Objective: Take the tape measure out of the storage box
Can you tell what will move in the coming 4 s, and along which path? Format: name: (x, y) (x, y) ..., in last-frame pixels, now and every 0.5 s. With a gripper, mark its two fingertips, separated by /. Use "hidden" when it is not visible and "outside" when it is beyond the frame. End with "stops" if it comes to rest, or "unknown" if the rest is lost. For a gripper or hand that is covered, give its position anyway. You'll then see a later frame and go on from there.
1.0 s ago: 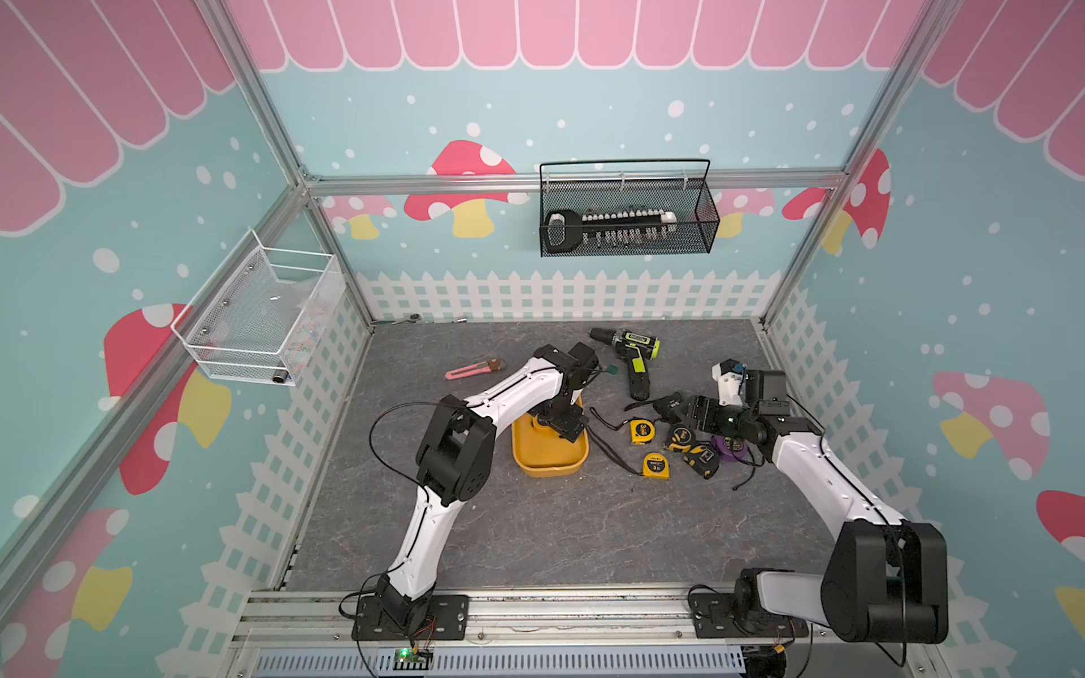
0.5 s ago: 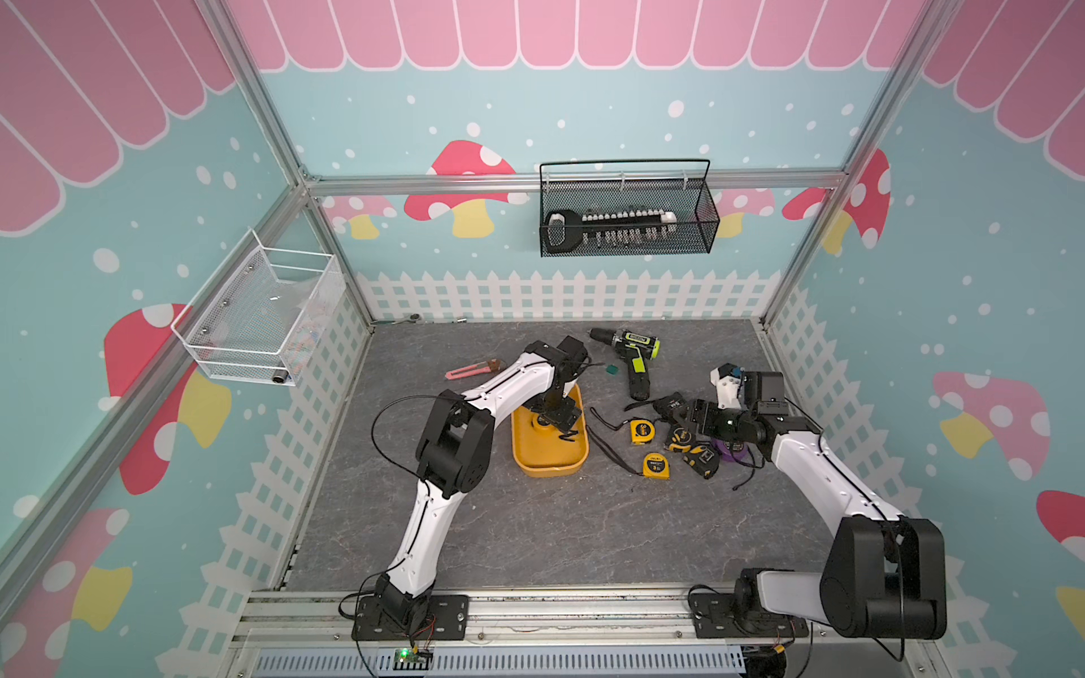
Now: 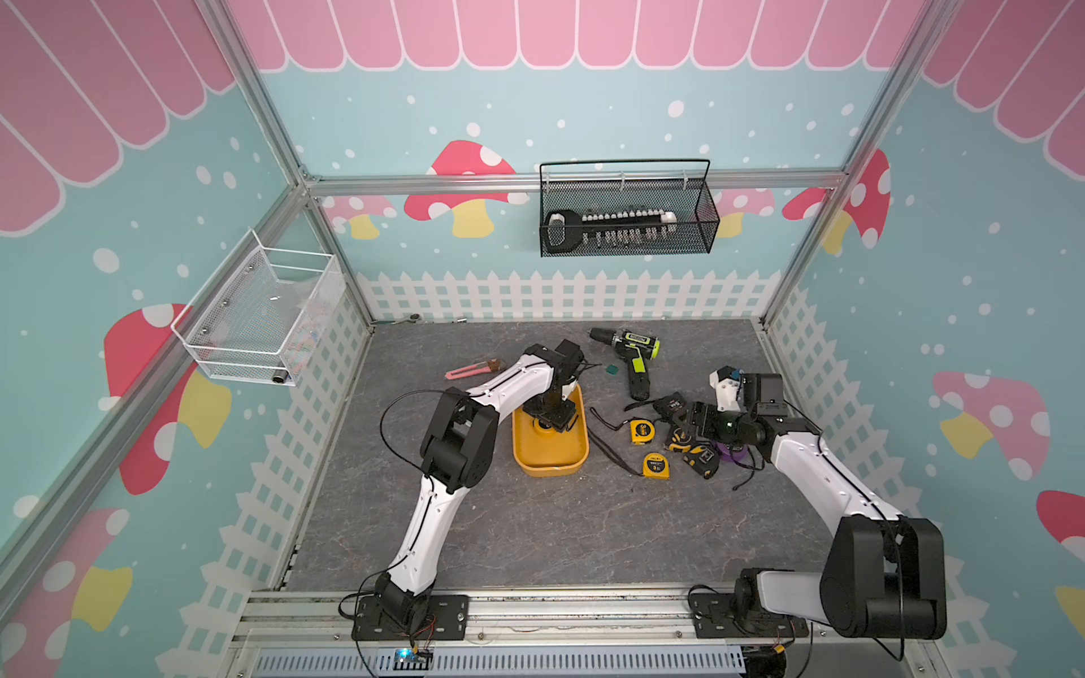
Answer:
yellow and black tape measure: (544, 422) (551, 412) (558, 400) (578, 402) (628, 397) (613, 444) stops
robot's left gripper: (540, 418)/(561, 430) (542, 400)/(565, 406) (556, 402)/(577, 395) (568, 397)/(589, 388) (533, 385)/(572, 377) (505, 391)/(546, 391) (478, 396)/(519, 392) (419, 420)/(461, 410) (403, 422)/(444, 413)
robot's right gripper: (675, 417)/(703, 425) (654, 423)/(677, 428) (579, 422)/(598, 416) (568, 396)/(576, 395) (626, 397)/(633, 399) (608, 450)/(615, 452) (602, 432)/(635, 431) (693, 404)/(738, 401) (686, 422)/(728, 415)

